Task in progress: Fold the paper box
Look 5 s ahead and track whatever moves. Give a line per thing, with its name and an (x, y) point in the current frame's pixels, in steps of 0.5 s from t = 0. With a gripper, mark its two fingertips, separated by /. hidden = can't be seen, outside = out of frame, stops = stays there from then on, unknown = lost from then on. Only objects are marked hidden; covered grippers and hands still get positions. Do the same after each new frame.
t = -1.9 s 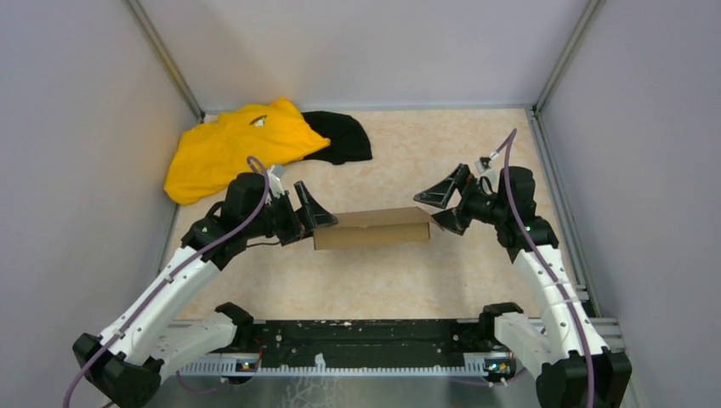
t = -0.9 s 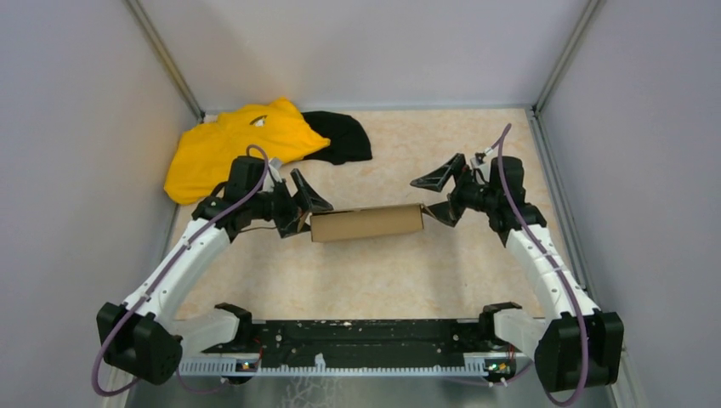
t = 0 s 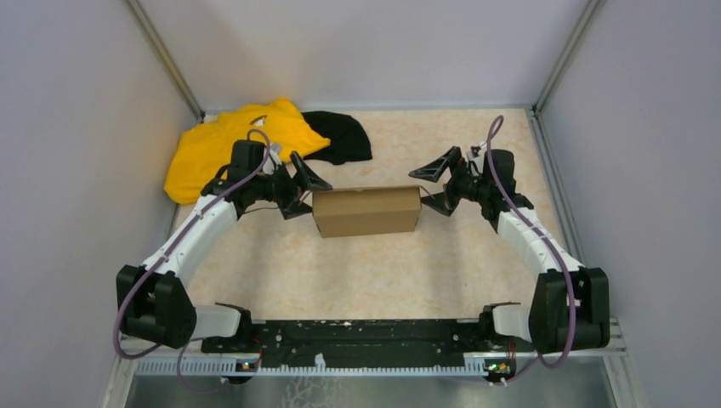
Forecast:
robot's left gripper: (316, 209)/(332, 188) (318, 204)/(334, 185) (316, 194)/(329, 177) (303, 184)/(316, 169) (279, 156)/(297, 151) (277, 164)/(302, 167) (285, 183)/(319, 192) (283, 178)/(314, 188) stops
robot's right gripper: (409, 174)/(418, 199) (409, 174)/(419, 198) (418, 162)/(431, 183) (426, 163)/(443, 180) (448, 158)/(475, 163) (430, 179)/(455, 172) (430, 186)/(448, 175) (427, 181)/(439, 174) (427, 180)/(435, 175) (427, 176)/(429, 174) (424, 176)/(427, 174)

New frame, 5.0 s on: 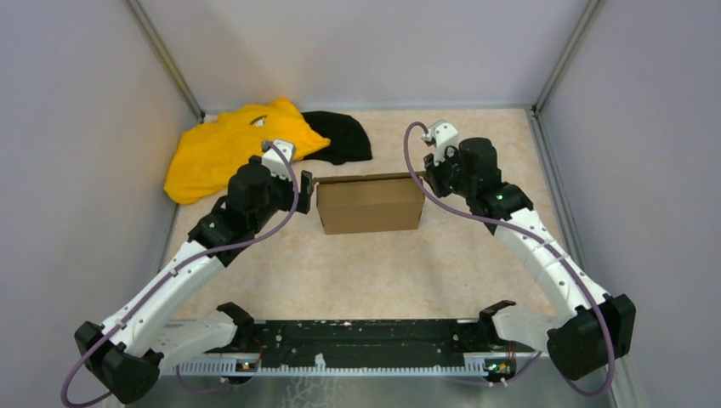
robot's left gripper: (279, 177)/(311, 186) (281, 176)/(308, 184) (289, 176)/(311, 183) (299, 178)/(312, 182) (309, 180)/(313, 181) (314, 173)/(317, 174) (316, 172)/(319, 172) stops
robot's right gripper: (424, 176)/(427, 174) (424, 173)/(426, 172) (424, 173)/(425, 172) (424, 172)/(425, 172) (422, 170)/(423, 170) (420, 167)/(421, 167) (420, 165)/(420, 165) (419, 163)/(419, 163) (418, 163)/(418, 163) (415, 164)/(415, 164) (408, 166)/(419, 164)

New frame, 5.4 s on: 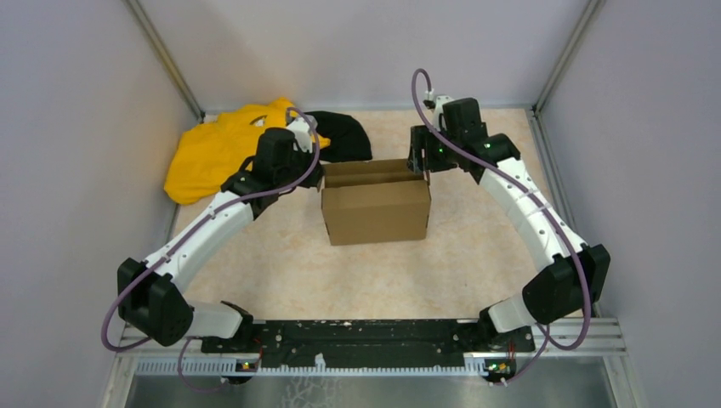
robot's left gripper: (323, 171)/(325, 171) (326, 174)/(328, 175) (326, 175)/(328, 176) (326, 175)/(328, 176) (326, 177)/(328, 177) (326, 178)/(333, 180) (325, 178)/(341, 184) (324, 160)/(341, 166) (342, 138)/(344, 138) (364, 164)/(364, 164) (372, 189)/(373, 189)
robot's right gripper: (407, 165)/(426, 162) (413, 173)/(435, 171) (415, 174)/(432, 172) (417, 170)/(445, 168) (428, 176)/(453, 173) (392, 238)/(413, 230) (384, 243)/(404, 236) (386, 243)/(406, 237) (394, 238)/(403, 235) (388, 234)/(396, 231) (380, 230)/(387, 227)

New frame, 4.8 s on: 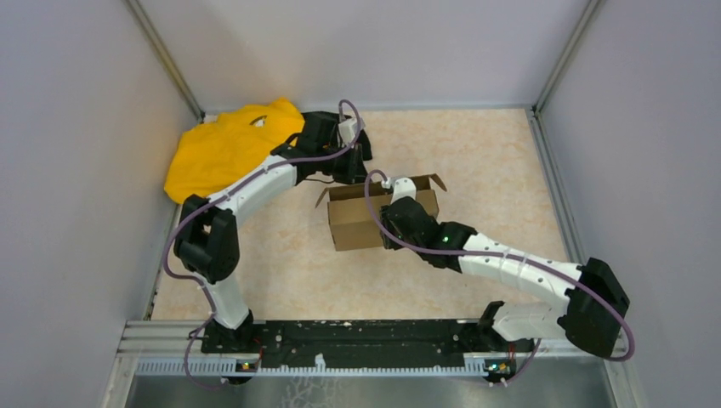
robot's left gripper: (372, 183)/(372, 183) (374, 188)/(375, 188) (375, 186)/(376, 186) (367, 179)/(370, 180) (362, 177)/(366, 178) (361, 183)/(365, 184) (360, 188)/(364, 189) (359, 186)/(366, 189) (359, 186)/(366, 189) (366, 192)/(375, 196) (360, 192)/(374, 196)
robot's right gripper: (382, 231)/(389, 229) (377, 225)/(385, 223) (373, 217)/(381, 215) (377, 207)/(387, 204) (371, 200)/(385, 196) (368, 203)/(387, 198) (368, 202)/(389, 198) (371, 203)/(390, 200) (375, 201)/(390, 200) (377, 194)/(393, 194) (397, 184)/(420, 187)

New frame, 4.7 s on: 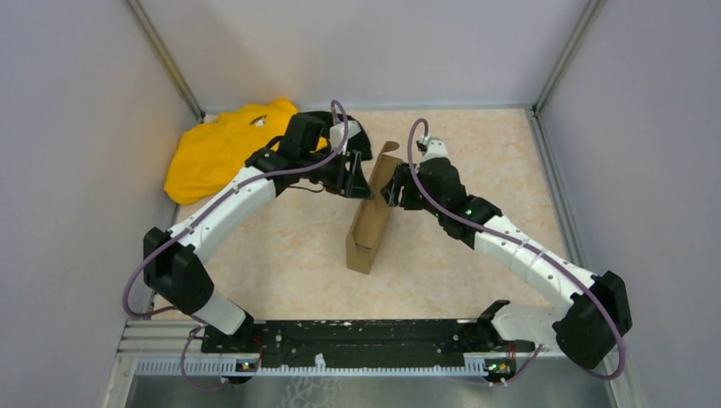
brown cardboard box: (373, 211) (373, 211) (374, 211) (372, 211) (370, 212) (371, 215) (373, 220) (376, 224) (379, 228) (383, 231) (385, 233)
robot's left gripper: (362, 192)/(374, 196) (362, 190)/(378, 195) (359, 198)/(378, 204) (360, 198)/(388, 208) (351, 201)/(381, 212) (344, 206)/(372, 218) (345, 202)/(367, 215) (357, 209)/(374, 229) (361, 219)/(377, 241) stops
robot's right gripper: (383, 189)/(402, 190) (402, 185)/(426, 188) (396, 214)/(413, 215) (387, 212)/(402, 213) (384, 212)/(398, 214) (381, 214)/(394, 216) (402, 206)/(415, 208) (432, 183)/(453, 181) (437, 183)/(461, 173) (433, 191)/(455, 178) (433, 193)/(447, 184)

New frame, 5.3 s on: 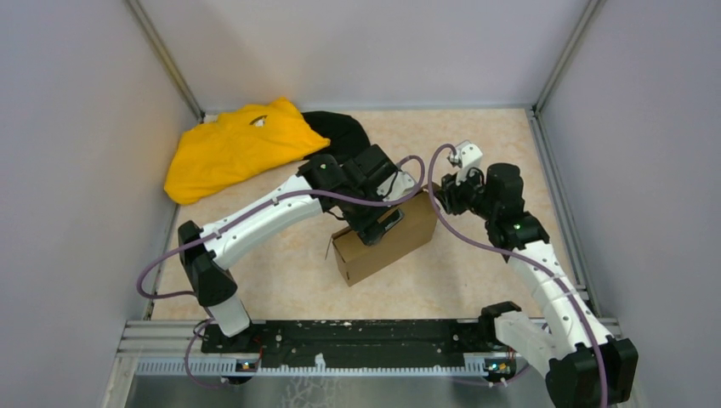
brown cardboard box: (385, 233) (385, 233) (390, 230) (391, 228) (392, 226) (393, 225) (393, 224) (396, 220) (395, 217) (390, 215) (386, 213)
robot's left gripper: (361, 220)/(377, 243) (364, 220)/(380, 242) (367, 219)/(383, 241) (370, 216)/(384, 237) (371, 214)/(384, 234) (364, 205)/(381, 229) (361, 200)/(378, 223) (362, 194)/(379, 217) (366, 189)/(383, 212) (363, 188)/(378, 210) (356, 189)/(368, 209)
robot's right gripper: (435, 191)/(443, 185) (437, 186)/(439, 185) (439, 188)/(440, 188) (443, 191)/(444, 191) (444, 191)/(444, 191) (444, 195)/(445, 195) (446, 200)/(446, 200) (442, 209)/(451, 207) (437, 197)/(470, 187) (423, 198)/(444, 177) (407, 199)/(419, 169)

